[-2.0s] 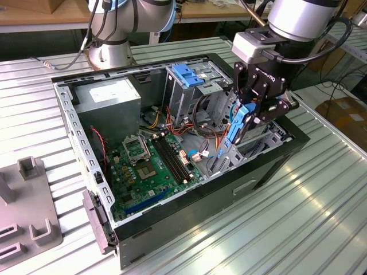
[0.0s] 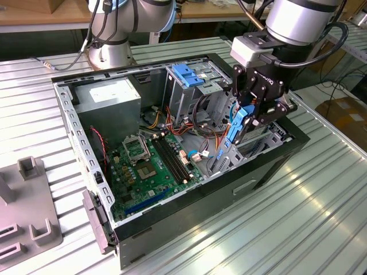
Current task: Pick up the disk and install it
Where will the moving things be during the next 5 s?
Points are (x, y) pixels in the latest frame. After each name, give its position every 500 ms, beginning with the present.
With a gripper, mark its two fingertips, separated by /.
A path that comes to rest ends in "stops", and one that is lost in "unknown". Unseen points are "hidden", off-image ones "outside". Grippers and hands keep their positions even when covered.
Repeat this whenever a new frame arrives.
hard disk in blue caddy: (247, 131) (247, 132) (245, 134) (244, 135) (244, 137) (241, 142) (238, 147) stops
gripper: (240, 119)/(249, 128) (239, 120)/(248, 129) (238, 122)/(247, 131) (237, 124)/(245, 133) (236, 124)/(245, 134) (235, 122)/(247, 136) (237, 125)/(245, 134) (241, 128)/(243, 130) stops

